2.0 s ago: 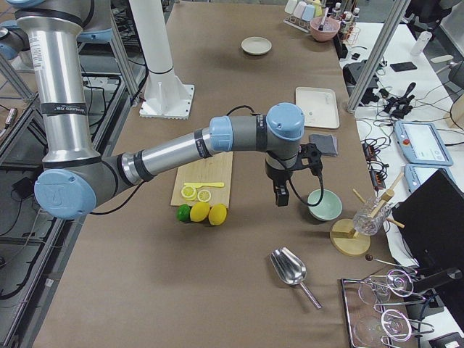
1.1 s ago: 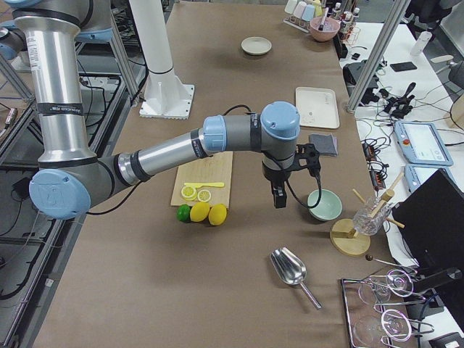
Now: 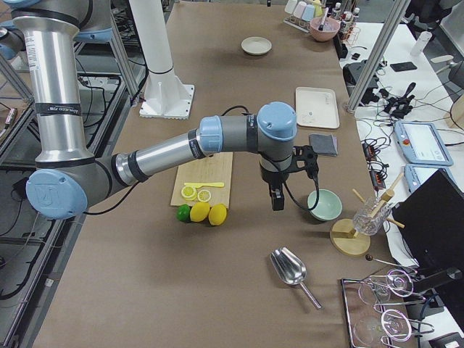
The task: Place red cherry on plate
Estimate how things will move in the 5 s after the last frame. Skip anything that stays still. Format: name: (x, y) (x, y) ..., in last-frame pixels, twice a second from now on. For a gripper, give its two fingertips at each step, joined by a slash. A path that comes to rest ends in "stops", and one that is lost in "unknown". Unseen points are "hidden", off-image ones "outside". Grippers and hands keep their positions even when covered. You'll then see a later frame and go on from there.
round cream plate: (256, 46) (256, 46) (256, 46) (256, 46) (256, 46) (256, 46) (255, 46) (254, 46) (252, 47) (253, 46) (266, 39)
robot's left gripper: (269, 4)/(269, 8) (269, 7)/(269, 11) (271, 10)/(271, 13) (274, 16)/(273, 20) (269, 30)/(268, 34) (261, 33)/(260, 37) (258, 36)/(257, 40) (258, 37)/(256, 41) (256, 41)/(256, 42) (255, 41)/(255, 41) (265, 30)/(265, 30)

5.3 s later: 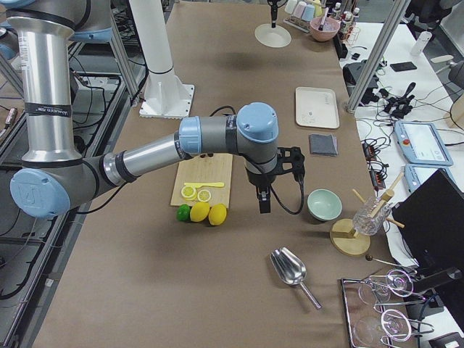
round cream plate: (273, 36) (269, 62) (264, 81) (259, 90) (252, 98) (248, 102) stops
robot's left gripper: (273, 30)/(273, 30) (271, 53)/(271, 53) (267, 70)/(267, 70) (260, 84)/(260, 84) (253, 91)/(253, 91) (249, 93)/(250, 94) (254, 80)/(255, 84) (266, 38)/(268, 42) (271, 7)/(271, 11) outside outside
robot's right gripper: (262, 183)/(266, 210) (258, 184)/(261, 211) (253, 181)/(255, 208) (250, 180)/(253, 207) (249, 180)/(251, 206) (247, 180)/(249, 206) (245, 173)/(248, 199) (265, 139)/(269, 163) (273, 120)/(278, 142) (267, 126)/(269, 148) (260, 142)/(263, 164)

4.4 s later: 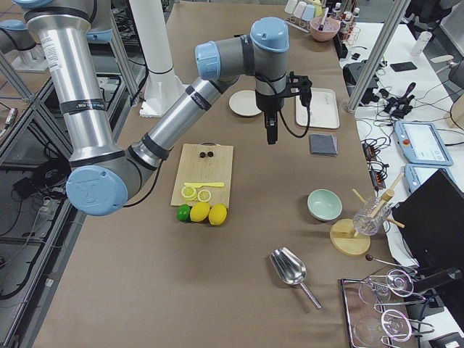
pair of dark red cherries: (207, 154) (207, 154) (207, 154) (207, 154) (207, 154) (207, 154) (207, 154) (207, 154) (207, 154) (211, 147) (216, 141)
robot's left gripper: outside/(264, 0) outside stops
robot's right gripper: (269, 122)/(271, 144) (261, 137)/(263, 159) (256, 165)/(261, 188) (253, 157)/(256, 178) (243, 143)/(243, 160) (227, 135)/(227, 151) (213, 140)/(214, 153) (210, 144)/(211, 155) (210, 146)/(211, 152) (212, 148)/(212, 149) (220, 141)/(220, 141)

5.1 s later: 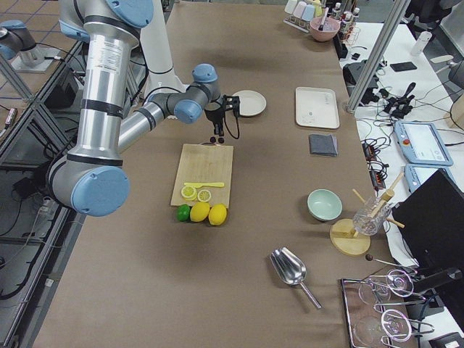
pair of dark red cherries: (217, 139) (236, 104) (250, 90) (256, 86) (252, 93) (249, 98) (247, 100) (246, 102) hidden hidden hidden
robot's right gripper: (223, 136)/(223, 136) (243, 99)/(243, 100) (263, 80)/(263, 80) (260, 82)/(260, 83) (257, 88)/(256, 88) (253, 97)/(253, 98) (250, 99)/(250, 100) (249, 96)/(249, 98) (256, 90)/(256, 101) (275, 111)/(278, 126) (292, 168)/(301, 189)

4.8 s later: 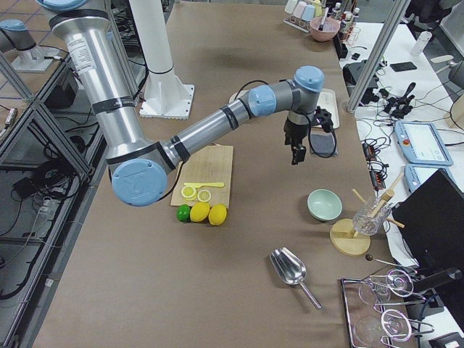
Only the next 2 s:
robot's left gripper: outside/(265, 1) outside/(264, 2) outside/(260, 4) outside/(256, 4) outside
robot's right gripper: (288, 147)/(294, 165) (288, 203)/(299, 228) (274, 192)/(283, 217) (270, 185)/(278, 209) (271, 188)/(278, 212)

